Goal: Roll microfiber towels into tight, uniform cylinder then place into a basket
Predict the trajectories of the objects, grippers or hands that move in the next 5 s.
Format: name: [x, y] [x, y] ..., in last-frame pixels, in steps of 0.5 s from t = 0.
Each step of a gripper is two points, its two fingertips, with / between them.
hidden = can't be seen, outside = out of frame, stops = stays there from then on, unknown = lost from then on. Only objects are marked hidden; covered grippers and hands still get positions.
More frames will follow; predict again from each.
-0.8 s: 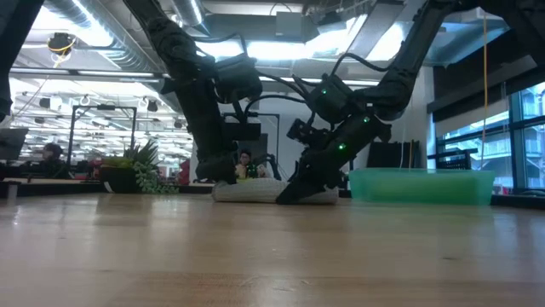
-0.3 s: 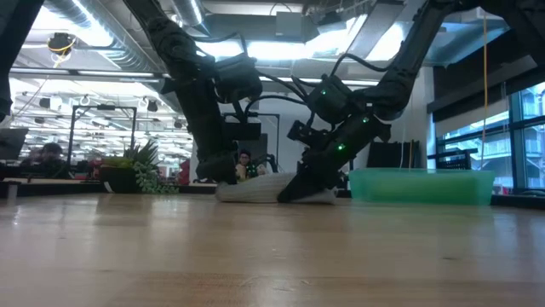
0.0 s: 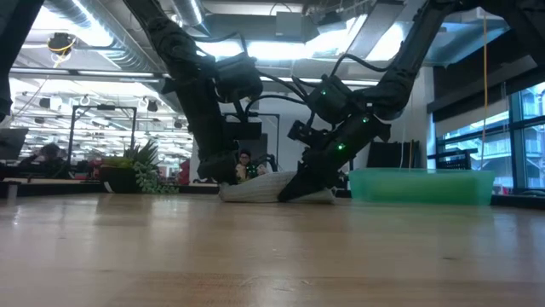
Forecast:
rolled white towel: [276, 188] [276, 188] [276, 188] [281, 182] [300, 160] [349, 149] [385, 152] [406, 169] [410, 175] [410, 179] [410, 183]
robot's left gripper: [238, 190]/[238, 191] [239, 190]/[239, 190] [237, 191]/[237, 192] [245, 161]/[245, 163] [241, 110]/[242, 110] [243, 101]/[243, 101] [243, 101]/[244, 101] [244, 99]/[244, 99] stops
robot's right gripper: [286, 207]/[286, 206] [286, 207]/[286, 206] [286, 208]/[286, 207] [287, 203]/[287, 203] [298, 157]/[299, 156] [348, 128]/[348, 127] [384, 153]/[385, 151] [406, 173]/[406, 170] [403, 176]/[403, 174] [402, 179]/[401, 169] [402, 178]/[402, 168]

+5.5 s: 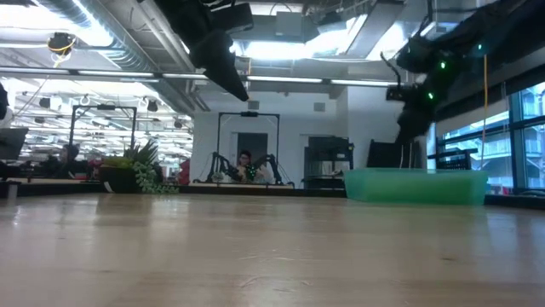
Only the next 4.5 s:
robot's left gripper: [245, 97]/[246, 97] [223, 54]/[223, 54] [186, 24]/[186, 24] [150, 51]/[150, 51] [135, 66]/[135, 66] [144, 78]/[144, 77] stops
robot's right gripper: [396, 151]/[400, 144] [379, 74]/[379, 74] [397, 43]/[397, 43] [419, 58]/[419, 58] [440, 54]/[440, 54] [435, 88]/[435, 88] stops

